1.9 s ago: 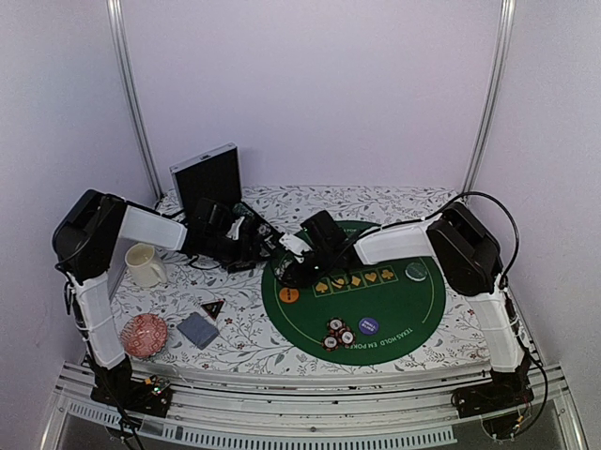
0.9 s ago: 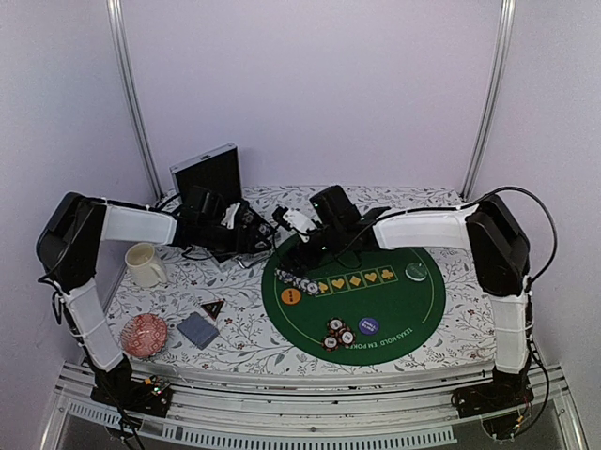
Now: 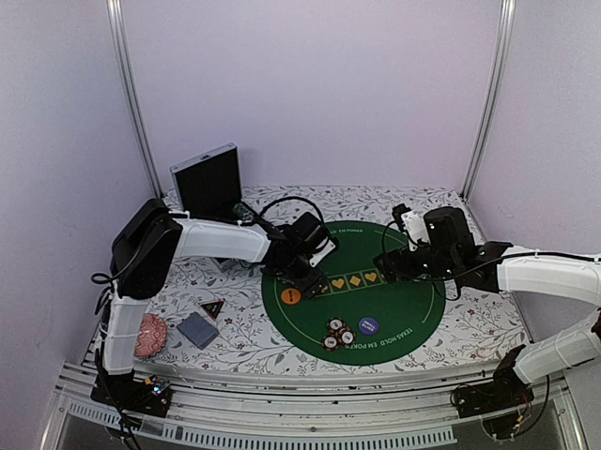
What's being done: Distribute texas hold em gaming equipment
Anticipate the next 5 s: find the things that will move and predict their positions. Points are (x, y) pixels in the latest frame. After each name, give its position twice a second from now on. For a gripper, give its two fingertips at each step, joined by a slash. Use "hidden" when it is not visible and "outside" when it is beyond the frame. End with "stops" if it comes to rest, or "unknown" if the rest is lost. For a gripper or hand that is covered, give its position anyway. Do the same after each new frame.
purple and white poker chip: hidden hidden (309, 267) (309, 267) hidden hidden hidden (282, 274) stops
robot's left gripper: (296, 262)/(317, 287) (280, 257)/(301, 278) (264, 255)/(286, 274) (289, 237)/(310, 255) (296, 246)/(316, 263) (273, 251)/(294, 268) (264, 231)/(291, 250) (221, 197)/(249, 206) (236, 202)/(253, 209) (236, 210)/(252, 218) (238, 211)/(251, 218)
robot's right gripper: (375, 260)/(406, 247) (375, 262)/(406, 250) (374, 256)/(403, 244) (376, 253)/(404, 241) (377, 261)/(404, 250) (377, 262)/(404, 252) (385, 254)/(412, 243) (417, 249)/(442, 237) (401, 265)/(427, 252) (397, 264)/(422, 252) (394, 267)/(418, 256)

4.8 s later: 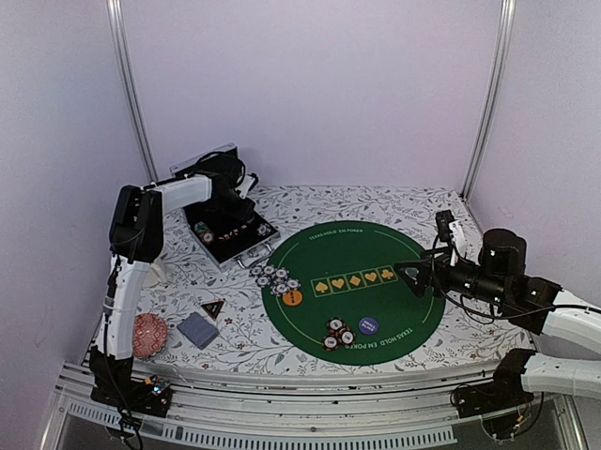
robot's left gripper: (238, 211)/(251, 217) (239, 213)/(252, 220) (239, 212)/(254, 220) (240, 211)/(253, 218) (245, 213)/(257, 222) (240, 214)/(254, 223) (249, 216)/(250, 217) (248, 203)/(250, 203) (254, 234)/(255, 234) (271, 283)/(272, 283) (260, 277)/(273, 279)
robot's right gripper: (395, 266)/(419, 255) (394, 268)/(417, 256) (392, 270)/(416, 258) (392, 270)/(415, 258) (391, 271)/(414, 260) (390, 272)/(413, 260) (390, 272)/(413, 261) (389, 273)/(412, 262) (385, 276)/(407, 265) (377, 277)/(398, 270) (378, 275)/(398, 269)

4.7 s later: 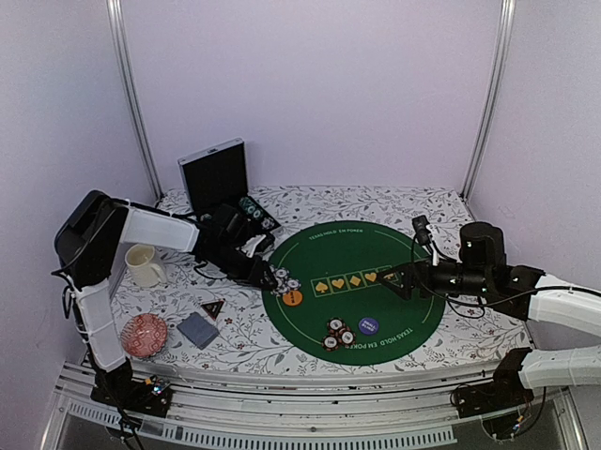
robot's left gripper: (267, 285)/(276, 285) (249, 255)/(268, 259) (217, 236)/(248, 242) (200, 248)/(233, 250) (174, 267)/(209, 264) (190, 282)/(227, 290) (186, 295)/(224, 302) (183, 306)/(220, 312) (182, 310)/(216, 314) (184, 322)/(215, 323) (192, 329)/(221, 328)
robot's right gripper: (377, 276)/(398, 270) (379, 273)/(399, 268) (395, 253)/(416, 245) (424, 234)/(452, 226) (402, 273)/(434, 272) (405, 306)/(437, 308) (403, 313)/(435, 312) (390, 310)/(423, 309) (381, 304)/(415, 302) (379, 306)/(412, 303) (377, 307)/(410, 303)

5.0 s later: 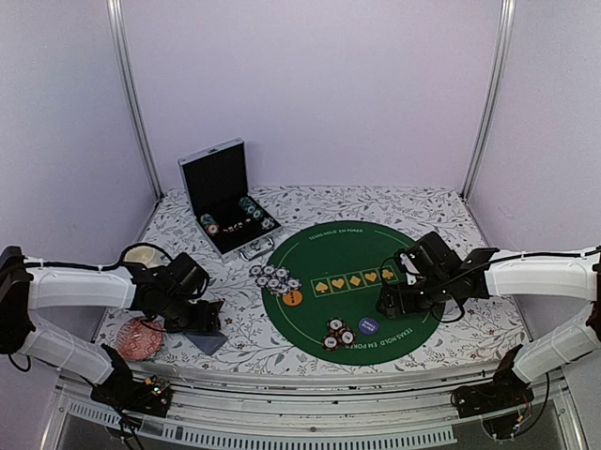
blue-backed deck of cards: (206, 337) (216, 341) (226, 346) (227, 347) (227, 346) (228, 339) (231, 330) stops
robot's left gripper: (192, 329)/(221, 328) (208, 334)/(236, 334) (219, 321)/(250, 326) (186, 285)/(219, 282) (184, 283)/(217, 281) (185, 283)/(217, 281) (194, 283)/(224, 282) (217, 263)/(244, 277) (231, 283)/(237, 321) (229, 302)/(228, 338) (231, 314)/(228, 348)
robot's right gripper: (377, 307)/(410, 303) (375, 308)/(408, 303) (321, 319)/(354, 304) (211, 361)/(240, 332) (217, 367)/(242, 338) (223, 359)/(249, 331) (248, 343)/(274, 315) (271, 337)/(296, 305) (336, 286)/(358, 267) (331, 301)/(353, 282) (330, 302)/(351, 282)

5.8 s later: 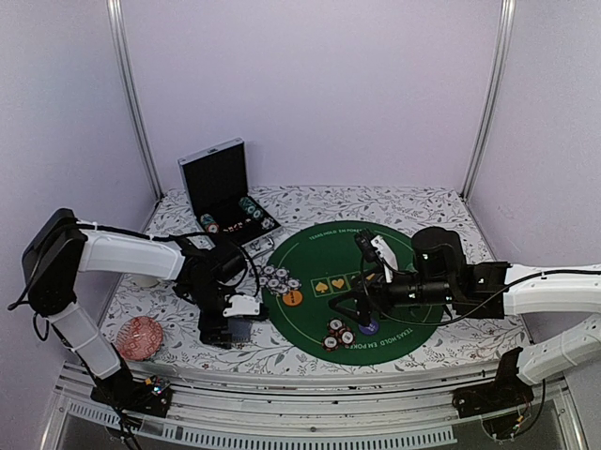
blue-backed deck of cards: (232, 330) (233, 328) (243, 304) (250, 297) (256, 290) (262, 284) (264, 286) (282, 273) (279, 275) stops
robot's left gripper: (231, 316)/(228, 348) (232, 319)/(231, 342) (241, 296)/(240, 318) (256, 275)/(256, 298) (256, 271)/(255, 295) (257, 267)/(255, 292) (260, 261)/(261, 304) (259, 249)/(262, 300) (267, 250)/(271, 303) (270, 258)/(274, 303) (272, 263)/(276, 302)
robot's right gripper: (329, 304)/(350, 284) (330, 302)/(351, 284) (334, 268)/(356, 265) (300, 269)/(320, 274) (272, 268)/(282, 276) (265, 278)/(268, 281) (274, 277)/(275, 278) (295, 270)/(296, 270) (289, 274)/(290, 275) stops

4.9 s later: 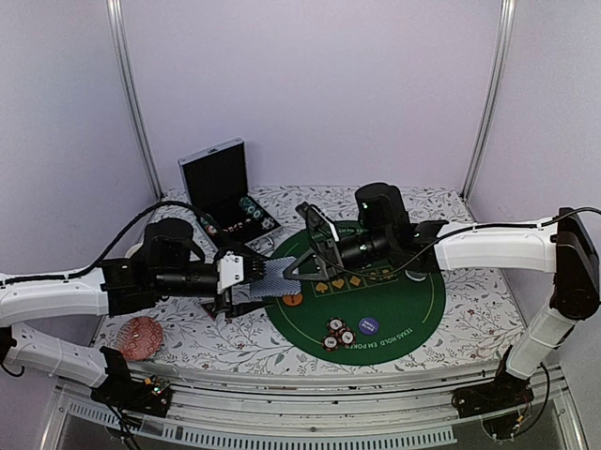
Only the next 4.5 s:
robot's left gripper: (272, 262)/(275, 303) (273, 267)/(276, 297) (273, 268)/(276, 297) (273, 272)/(275, 299) (273, 273)/(275, 298) (274, 276)/(276, 300) stops
robot's right gripper: (285, 276)/(286, 276) (286, 277)/(287, 278) (284, 276)/(288, 277) (285, 276)/(291, 276) (292, 276)/(300, 276) (294, 277)/(305, 275) (299, 273)/(310, 271) (302, 272)/(306, 271) (306, 273)/(306, 273) (311, 270)/(312, 270)

